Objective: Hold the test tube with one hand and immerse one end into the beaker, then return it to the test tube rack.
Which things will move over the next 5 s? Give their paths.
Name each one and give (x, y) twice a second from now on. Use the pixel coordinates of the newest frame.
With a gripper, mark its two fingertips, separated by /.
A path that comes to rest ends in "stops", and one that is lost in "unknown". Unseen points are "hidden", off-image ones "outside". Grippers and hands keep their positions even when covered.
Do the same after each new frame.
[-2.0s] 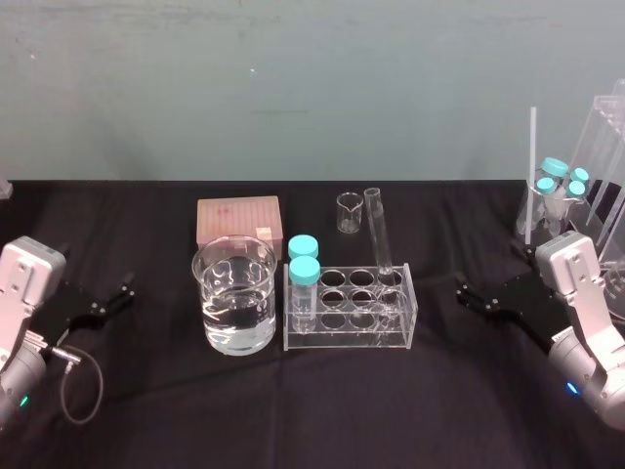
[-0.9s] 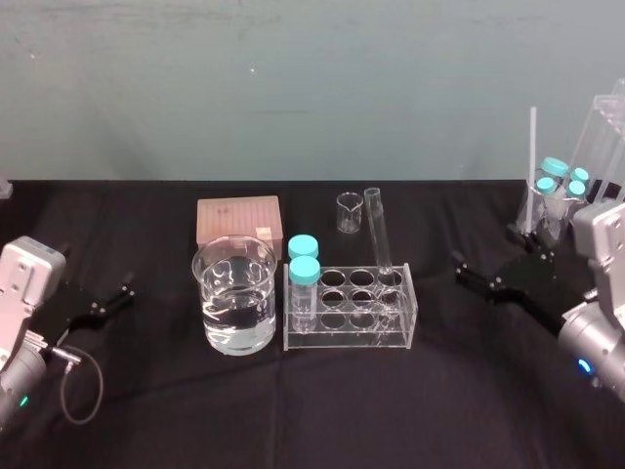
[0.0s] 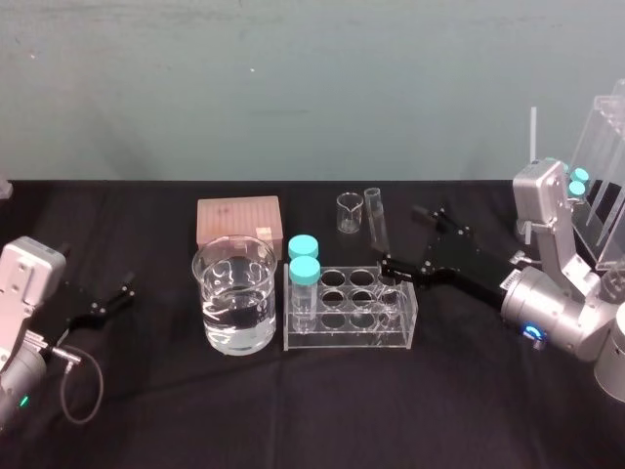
glass test tube: (382, 255) (382, 255) (382, 255) (382, 255) (381, 253) (380, 247) (387, 238) (399, 224) (407, 192) (414, 177) (421, 161)
robot's right gripper: (369, 244)/(409, 211) (350, 237)/(388, 205) (343, 236)/(380, 203) (349, 230)/(374, 207) (360, 223)/(369, 215) (359, 218)/(368, 210) (368, 207)/(377, 199) (384, 190)/(394, 183) (396, 155)/(406, 148) (410, 127)/(421, 120) (410, 122)/(421, 115)

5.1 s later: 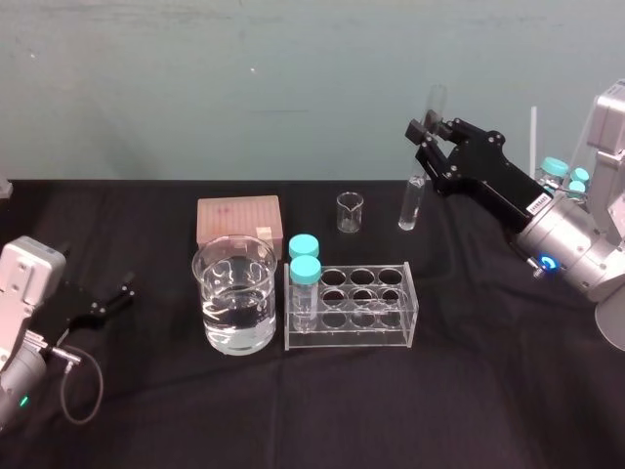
glass test tube: (422, 158) (413, 153) (402, 147) (392, 141) (299, 139) (243, 172) (240, 201) (239, 213) (238, 226) (240, 230) (242, 231)
robot's right gripper: (409, 122)/(420, 115) (402, 123)/(413, 116) (401, 127)/(412, 120) (374, 103)/(385, 95) (270, 101)/(280, 91) (220, 142)/(228, 130) (216, 169)/(223, 158) (216, 190)/(224, 180) (215, 199)/(222, 189) (217, 205)/(224, 196) (219, 205)/(226, 196)

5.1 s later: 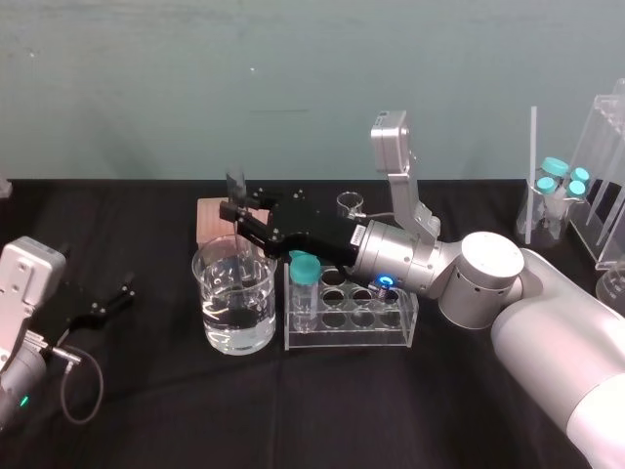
glass test tube: (242, 232) (241, 231) (238, 230) (237, 229) (236, 229) (235, 228) (235, 228) (235, 229) (235, 230) (235, 231) (239, 214)

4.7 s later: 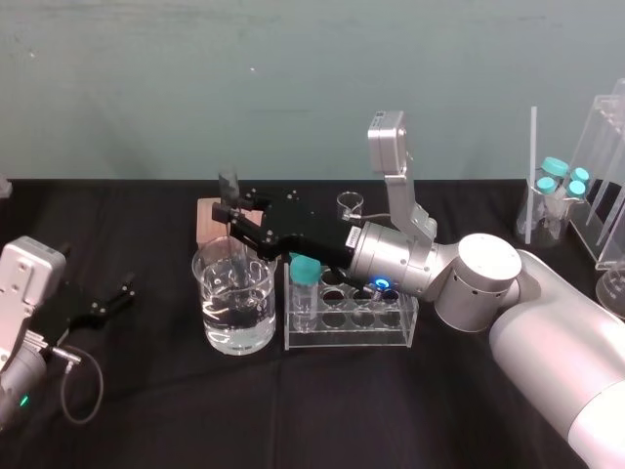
glass test tube: (235, 231) (241, 202) (247, 174) (281, 138) (377, 132) (423, 177) (414, 196) (405, 212) (397, 216) (393, 228) (392, 236)
robot's right gripper: (211, 206)/(218, 197) (211, 204)/(218, 194) (215, 166)/(222, 156) (259, 90)/(268, 80) (372, 89)/(383, 80) (411, 147)/(422, 140) (394, 172)/(405, 166) (391, 176)/(401, 169) (382, 179)/(392, 173) (377, 194)/(386, 188) (375, 202)/(384, 196)

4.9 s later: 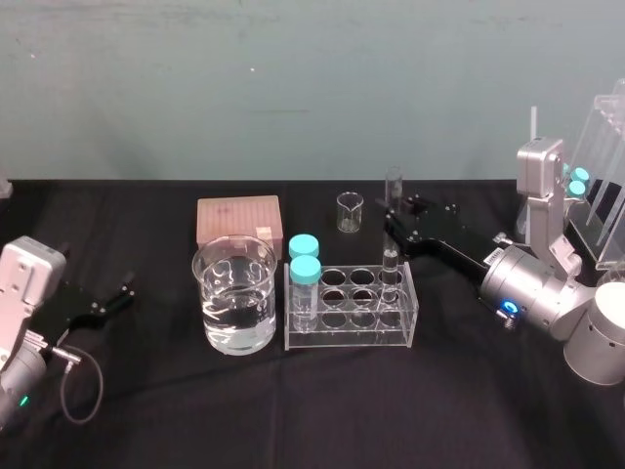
glass test tube: (392, 235) (392, 239) (392, 242) (393, 246) (392, 249) stops
robot's right gripper: (375, 200)/(384, 194) (375, 205)/(385, 199) (376, 207)/(385, 201) (376, 210)/(386, 204) (375, 217)/(385, 211) (372, 218)/(387, 208) (362, 223)/(395, 202) (392, 173)/(436, 145) (482, 204)/(535, 188) (478, 228)/(530, 214) (478, 226)/(530, 212)

